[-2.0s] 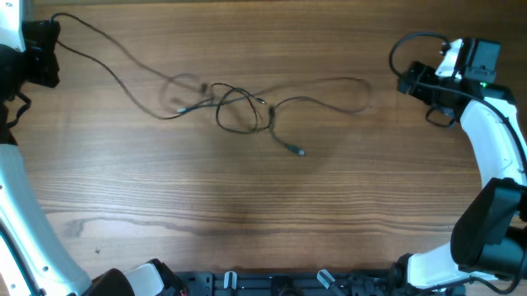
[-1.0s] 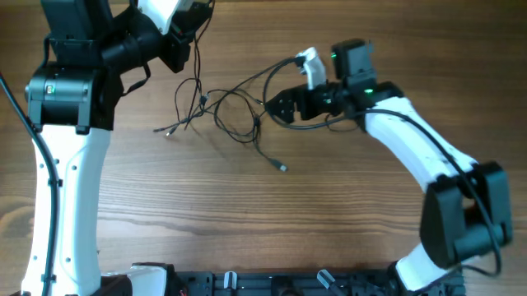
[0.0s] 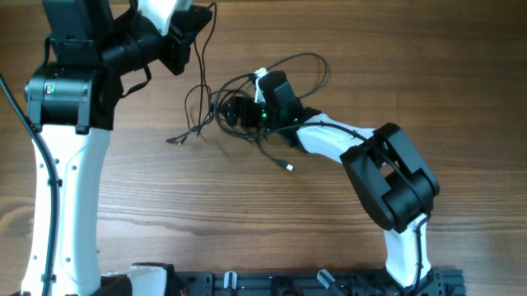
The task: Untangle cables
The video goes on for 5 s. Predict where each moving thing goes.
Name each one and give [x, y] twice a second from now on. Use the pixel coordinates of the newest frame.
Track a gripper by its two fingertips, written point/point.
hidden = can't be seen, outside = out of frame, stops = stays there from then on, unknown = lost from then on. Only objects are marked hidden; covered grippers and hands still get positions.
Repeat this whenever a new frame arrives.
thick black cable: [272, 99] [272, 99] [272, 99] [278, 97] [294, 95] [311, 92] [329, 82] [355, 80] [352, 91] [328, 105] [339, 112]
long thin black USB cable: [207, 89] [210, 90] [213, 91] [221, 91] [237, 87] [253, 84] [264, 81] [258, 87] [247, 94] [239, 97] [226, 104]
shorter thin black cable: [226, 113] [227, 114] [229, 115] [239, 112] [260, 104] [281, 97] [295, 91] [286, 89] [270, 88] [257, 86] [257, 86]
robot's left gripper: [210, 14]/[210, 14] [210, 17]/[210, 17] [209, 20]/[209, 21] [209, 22]/[209, 22] [202, 20]/[203, 20] [216, 34]/[216, 34] [221, 45]/[221, 45] [214, 45]/[214, 45] [172, 41]/[172, 41] [192, 42]/[192, 42] [193, 42]/[193, 42]
robot's right gripper: [221, 108]/[247, 109] [227, 94]/[252, 102] [220, 104]/[239, 112] [230, 107]/[230, 107] [297, 70]/[297, 70] [324, 41]/[324, 41] [371, 13]/[371, 13] [432, 2]/[432, 2] [426, 50]/[427, 51] [350, 72]/[351, 72] [373, 79]/[374, 79]

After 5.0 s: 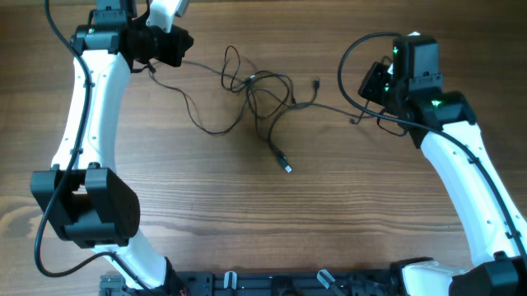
thick black cable: [339, 112] [341, 113] [341, 113] [341, 113] [341, 113] [341, 113] [341, 113] [341, 113] [336, 102] [327, 84] [353, 68]
robot's left gripper: [193, 42]/[193, 42] [208, 48]/[212, 50] [242, 53]/[246, 56] [242, 55]/[243, 55] [243, 53]/[244, 53] [244, 51]/[245, 52] [243, 51]/[244, 51] [244, 50]/[245, 51] [243, 49]/[245, 49] [238, 46]/[246, 51] [234, 46]/[242, 52]
robot's right gripper: [373, 79]/[374, 79] [377, 85]/[377, 85] [361, 98]/[361, 98] [352, 100]/[366, 108] [353, 110]/[366, 121] [363, 107]/[374, 120] [361, 108]/[372, 121] [360, 108]/[371, 121] [364, 109]/[365, 110] [348, 73]/[349, 73] [371, 37]/[372, 38]

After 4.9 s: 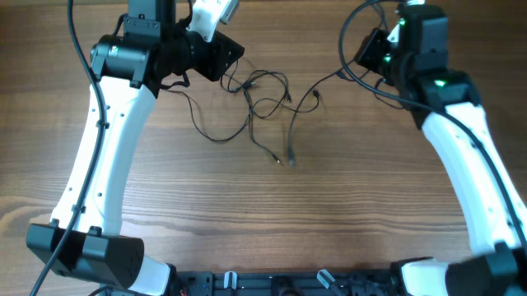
thick black cable: [346, 69] [381, 66] [397, 64] [399, 64] [413, 59] [455, 54] [492, 49] [493, 53] [498, 75] stops
long thin black USB cable: [229, 104] [234, 111] [241, 116] [250, 119] stops
robot's left gripper: [234, 45]/[243, 51] [234, 50]/[241, 55] [234, 54]/[240, 58] [234, 56]/[239, 59] [234, 55]/[239, 59] [233, 53]/[240, 58] [233, 51]/[241, 55] [238, 52]/[246, 57] [250, 56]/[258, 62] [254, 58]/[262, 64] [254, 58]/[262, 64]
robot's right gripper: [366, 41]/[366, 42] [410, 15]/[410, 16] [444, 9]/[445, 9] [411, 14]/[412, 14] [444, 4]/[445, 4] outside outside outside outside outside [511, 4]/outside

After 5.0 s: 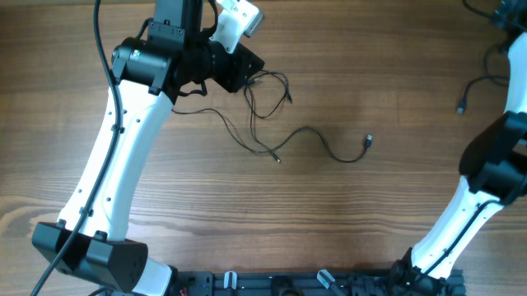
robot's left gripper: [254, 58]/[262, 64] [239, 53]/[250, 61] [185, 41]/[200, 47] [153, 39]/[172, 44] [153, 39]/[172, 44] [153, 39]/[172, 44] [153, 40]/[172, 44] [153, 40]/[172, 44] [153, 40]/[172, 44] [152, 39]/[172, 44] [148, 37]/[169, 42]
robot's right gripper: [511, 4]/outside [440, 31]/[486, 46] [361, 55]/[403, 61] [291, 73]/[331, 68] [247, 94]/[282, 88] [227, 84]/[258, 78] [212, 79]/[239, 75] [226, 68]/[244, 68] [224, 65]/[242, 66] [212, 70]/[231, 70] [226, 67]/[226, 67]

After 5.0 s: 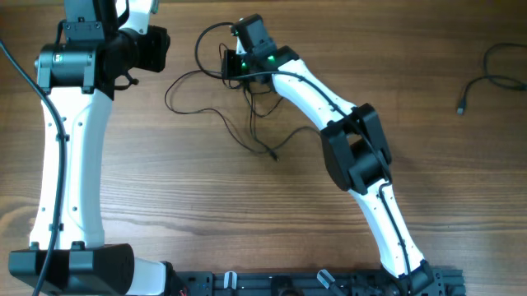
long thin black USB cable: [251, 120] [274, 106] [297, 92] [327, 130] [328, 127] stops
shorter thin black cable: [254, 84] [284, 83] [314, 83] [322, 139] [339, 133] [356, 127] [410, 95] [456, 76] [474, 108] [492, 139] [503, 159]
robot's left gripper: [148, 37]/[169, 42] [153, 36]/[174, 42] [158, 40]/[178, 45] [165, 38]/[185, 44] [166, 40]/[185, 46] [166, 41]/[185, 46] [167, 42]/[186, 48] [187, 44]/[205, 51] [191, 40]/[210, 48] [191, 39]/[210, 46] [200, 39]/[219, 47]
robot's right gripper: [226, 67]/[226, 67] outside outside [342, 63]/[343, 63] [395, 43]/[396, 43] [389, 28]/[390, 28] outside outside outside outside outside

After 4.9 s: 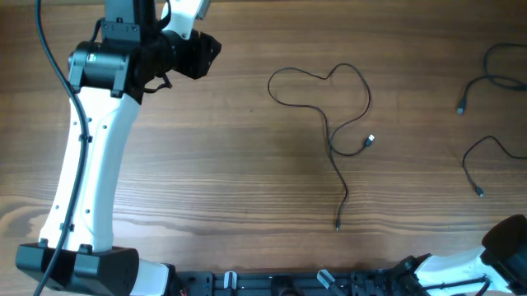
shorter thin black cable: [502, 158] [506, 164] [505, 168] [500, 171] [495, 171] [494, 172] [497, 176] stops
robot's left gripper: [200, 39]/[219, 48] [200, 39]/[219, 47] [200, 36]/[219, 45] [200, 33]/[219, 42] [200, 33]/[219, 42] [200, 33]/[219, 42] [200, 30]/[219, 39] [200, 30]/[219, 39] [200, 30]/[219, 39] [198, 29]/[222, 40] [182, 26]/[207, 36]
robot's right gripper: outside outside outside outside outside outside outside outside outside [454, 57]/[482, 74] [350, 56]/[388, 59]

